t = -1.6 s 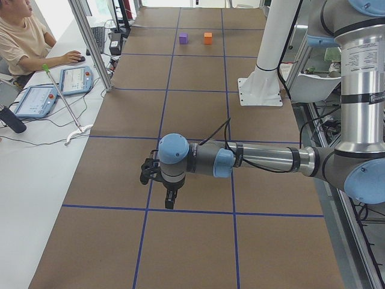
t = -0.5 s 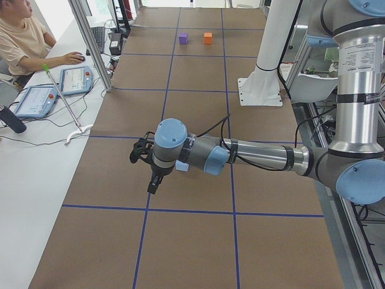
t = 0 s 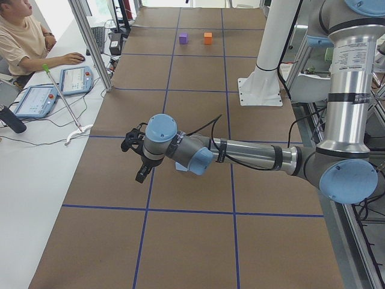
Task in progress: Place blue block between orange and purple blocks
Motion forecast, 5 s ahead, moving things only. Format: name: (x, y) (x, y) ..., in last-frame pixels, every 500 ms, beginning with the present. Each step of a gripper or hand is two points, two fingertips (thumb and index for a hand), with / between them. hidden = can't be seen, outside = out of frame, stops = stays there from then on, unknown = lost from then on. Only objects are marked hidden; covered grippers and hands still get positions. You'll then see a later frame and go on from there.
light blue block: (182, 163) (183, 163) (183, 162) (183, 161) (181, 154) (179, 148) (179, 135) (183, 111) (187, 87) stops
human hand on the left: (48, 49)/(50, 52) (41, 39)/(41, 42) (34, 29)/(33, 32) (28, 20)/(26, 23) stops
robot's left gripper: (142, 179)/(154, 161) (159, 163)/(168, 148) (173, 162)/(179, 147) (178, 168)/(183, 155) (180, 169)/(185, 156) (181, 163)/(184, 154) (173, 133)/(176, 126) (183, 96)/(184, 89) (188, 88)/(188, 83) (190, 88)/(190, 80) (183, 82)/(183, 72)
robot's right gripper: (185, 3)/outside (183, 5)/outside (184, 5)/(181, 1) (184, 5)/(181, 1) (184, 5)/(181, 1) (184, 5)/(181, 1) (184, 5)/(181, 1) (184, 6)/(181, 2) (183, 7)/(181, 3) (183, 7)/(181, 3) (180, 8)/(176, 5)

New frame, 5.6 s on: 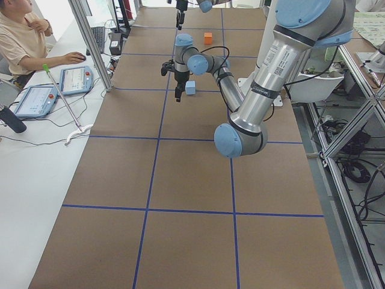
light blue block: (190, 88) (190, 88) (190, 88) (190, 88) (190, 88) (186, 83) (182, 77) (178, 67) (179, 45) (182, 34) (186, 33)
human hand on the left: (31, 21)/(29, 24) (31, 21)/(29, 24) (31, 21)/(28, 24) (31, 20)/(29, 23) (30, 20)/(28, 23) (30, 20)/(28, 21) (29, 20)/(29, 17) (39, 21)/(40, 16) (73, 26)/(77, 22) (89, 29)/(94, 26) (89, 30)/(94, 27)
robot's left gripper: (178, 103)/(182, 93) (170, 131)/(178, 120) (156, 177)/(168, 161) (155, 194)/(167, 176) (156, 195)/(168, 177) (155, 194)/(168, 176) (157, 198)/(169, 180) (162, 207)/(171, 185) (165, 209)/(173, 186) (164, 209)/(172, 186) (162, 207)/(171, 184)
robot's right gripper: (177, 30)/(175, 28) (181, 50)/(180, 46) (193, 70)/(193, 63) (195, 88)/(194, 79) (190, 90)/(188, 81) (187, 88)/(186, 81) (184, 86)/(184, 81) (172, 63)/(172, 59) (172, 41)/(171, 37) (181, 31)/(180, 27) (187, 30)/(186, 27)

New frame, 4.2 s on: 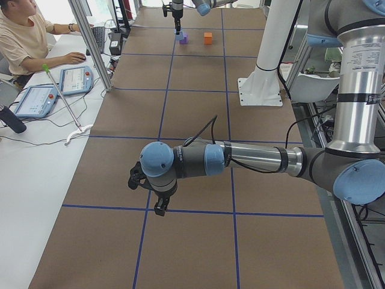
light blue block: (179, 36) (184, 34) (189, 32) (191, 31) (192, 32) (193, 33) (193, 34) stops
robot's right gripper: (176, 35)/(175, 31) (185, 31)/(184, 27) (187, 30)/(187, 27) (189, 30)/(189, 27) (190, 32)/(190, 29) (191, 34)/(191, 30) (190, 34)/(190, 28) (189, 32)/(190, 26) (188, 15)/(187, 9) (193, 2)/outside (195, 2)/outside

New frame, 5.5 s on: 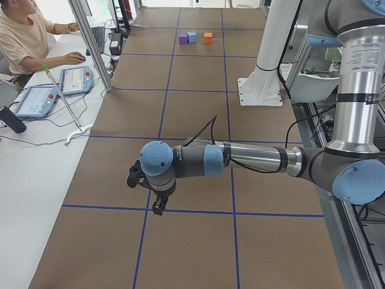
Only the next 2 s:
human hand on the left: (88, 28)/(92, 27) (55, 21)/(56, 17) (34, 18)/(34, 12) (55, 27)/(58, 23) (66, 33)/(71, 30)

